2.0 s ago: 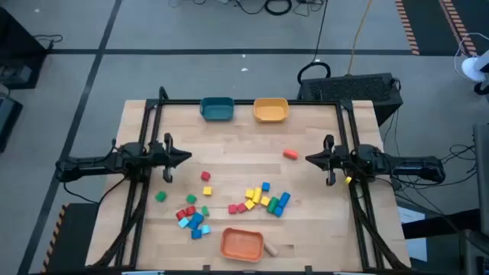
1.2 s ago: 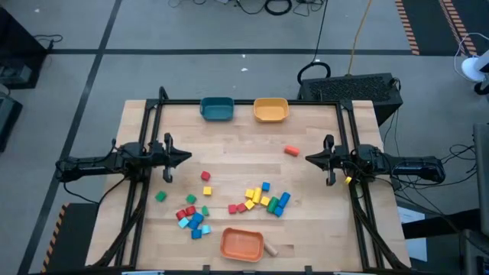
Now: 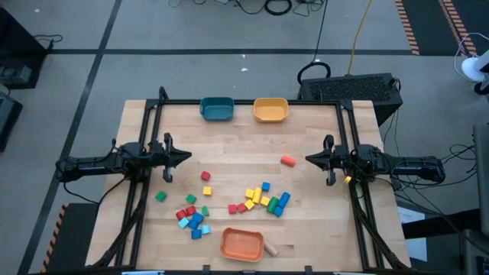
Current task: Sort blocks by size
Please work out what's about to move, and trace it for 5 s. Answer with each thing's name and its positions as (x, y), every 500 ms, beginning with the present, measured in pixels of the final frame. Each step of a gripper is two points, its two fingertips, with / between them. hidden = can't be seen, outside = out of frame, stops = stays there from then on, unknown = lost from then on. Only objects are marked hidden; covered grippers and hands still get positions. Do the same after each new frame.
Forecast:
red cube: (206, 176) (206, 176) (206, 176) (206, 176) (206, 176) (206, 176) (206, 176) (206, 176) (206, 176) (206, 173) (209, 158)
robot's left gripper: (192, 154)/(192, 156) (192, 151)/(192, 152) (192, 148)/(192, 151) (196, 152)/(198, 160) (202, 161)/(202, 170) (202, 162)/(202, 171) (205, 166)/(204, 178) (204, 167)/(203, 182) (208, 170)/(206, 182) (208, 170)/(208, 178) (214, 156)/(215, 162)
robot's right gripper: (306, 158)/(306, 158) (306, 158)/(306, 158) (305, 158)/(305, 157) (299, 155)/(300, 148) (291, 154)/(294, 144) (285, 153)/(288, 141) (275, 158)/(278, 145) (273, 162)/(276, 149) (273, 165)/(275, 153) stops

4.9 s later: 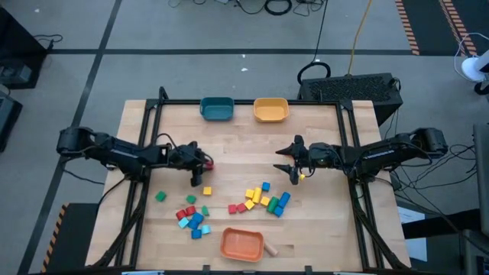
red cube: (209, 165) (212, 131) (212, 115) (212, 106) hidden hidden hidden (213, 114) stops
robot's left gripper: (212, 162)/(213, 168) (213, 127)/(216, 133) (212, 108)/(216, 112) (210, 104)/(215, 108) (210, 104)/(216, 110) (212, 107)/(218, 115) (211, 135)/(213, 146) (209, 163)/(209, 174) (210, 180)/(209, 191) (209, 189)/(208, 200) (209, 184)/(209, 196)

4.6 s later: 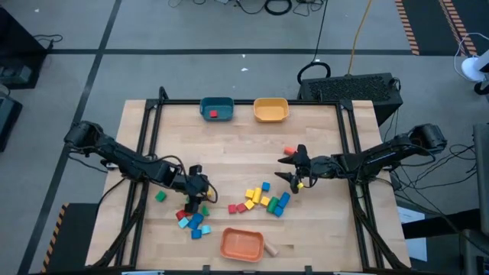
yellow cube: (207, 191) (207, 191) (207, 191) hidden hidden (212, 107) (215, 109) (224, 111) stops
robot's left gripper: (209, 188)/(208, 200) (209, 185)/(208, 197) (211, 187)/(211, 194) (215, 172)/(215, 179) (223, 143)/(224, 149) (213, 113)/(217, 117) (212, 103)/(216, 107) (215, 104)/(220, 108) (206, 117)/(210, 123) (190, 153)/(195, 158) (190, 171)/(196, 175)
robot's right gripper: (274, 173)/(278, 162) (274, 173)/(277, 162) (274, 173)/(277, 161) (274, 173)/(277, 161) (271, 177)/(274, 166) (266, 178)/(270, 167) (263, 178)/(265, 167) stops

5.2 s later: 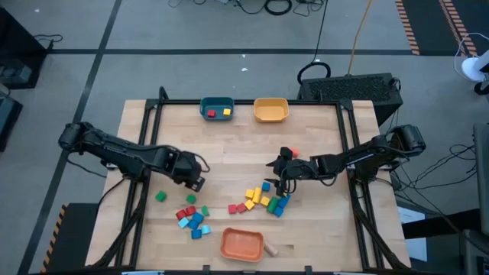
robot's left gripper: (188, 180)/(194, 183) (185, 192)/(192, 195) (192, 195)/(198, 199) (195, 195)/(201, 199) (190, 190)/(197, 195) (183, 191)/(195, 199) (184, 189)/(198, 199) (186, 192)/(195, 199) (189, 192)/(194, 196) (201, 167)/(206, 171) (210, 121)/(215, 124)

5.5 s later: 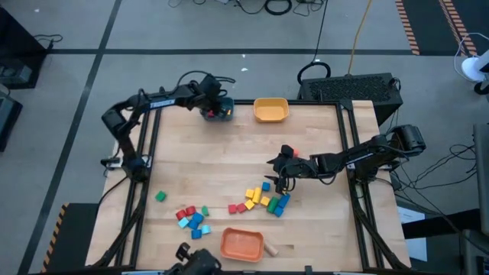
robot's left gripper: (215, 106)/(220, 109) (215, 108)/(220, 111) (216, 108)/(221, 111) (215, 107)/(223, 115) (230, 124)/(235, 136) (242, 149)/(243, 163) (244, 154)/(244, 168) (244, 157)/(245, 171) (251, 162)/(250, 176) (254, 165)/(252, 179) (256, 166)/(254, 180)
robot's right gripper: (264, 176)/(267, 163) (265, 176)/(267, 164) (265, 176)/(267, 164) (265, 176)/(267, 164) (267, 183)/(268, 171) (265, 190)/(267, 179) (266, 190)/(268, 179) (268, 189)/(270, 179) (274, 195)/(276, 183) (273, 187)/(274, 181) (264, 181)/(265, 176)

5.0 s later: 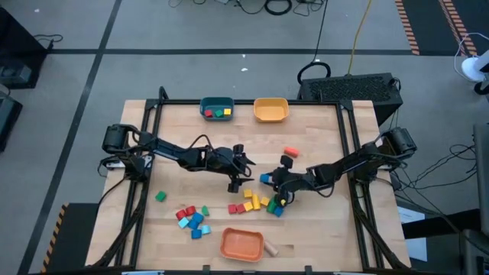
blue cube: (264, 178) (259, 176) (258, 172) (258, 172) (254, 154) (241, 127) (223, 107) (215, 107) hidden hidden (213, 108)
robot's left gripper: (256, 166)/(254, 180) (258, 166)/(256, 180) (260, 167)/(258, 179) (259, 166)/(258, 176) (258, 161)/(258, 168) (240, 123)/(243, 128) (219, 102)/(223, 106) (211, 102)/(216, 106) (212, 104)/(218, 108) (226, 121)/(230, 127) (236, 157)/(238, 164)
robot's right gripper: (264, 181)/(265, 176) (259, 179)/(260, 173) (258, 175)/(259, 169) (257, 175)/(258, 169) (257, 174)/(259, 166) (265, 171)/(269, 162) (265, 171)/(269, 162) (265, 171)/(269, 162) (264, 173)/(268, 164) (261, 184)/(263, 174) (258, 196)/(258, 184)

